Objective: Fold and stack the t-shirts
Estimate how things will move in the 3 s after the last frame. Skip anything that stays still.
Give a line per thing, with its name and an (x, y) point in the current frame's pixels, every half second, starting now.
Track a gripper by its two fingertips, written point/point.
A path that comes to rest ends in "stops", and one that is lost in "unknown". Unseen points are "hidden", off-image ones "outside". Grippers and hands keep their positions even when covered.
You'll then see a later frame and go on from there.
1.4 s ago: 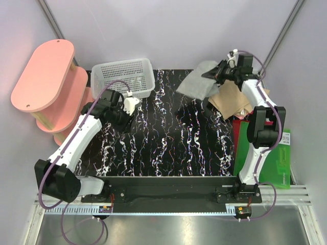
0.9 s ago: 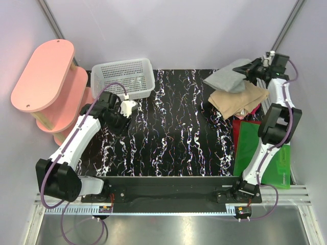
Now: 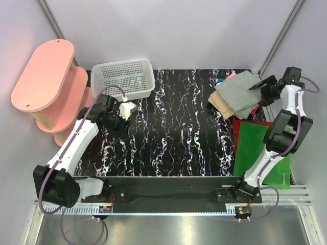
robot's left gripper: (123, 134)/(127, 137) (124, 135)/(128, 138) (124, 135)/(128, 138) (125, 135)/(129, 137) (125, 135)/(129, 137) (121, 126)/(127, 130) (110, 120)/(125, 127)
robot's right gripper: (250, 89)/(255, 101) (259, 82)/(267, 98) (239, 73)/(244, 87) (235, 75)/(241, 88) (229, 68)/(235, 80) (222, 62)/(230, 75) (207, 102)/(221, 105)

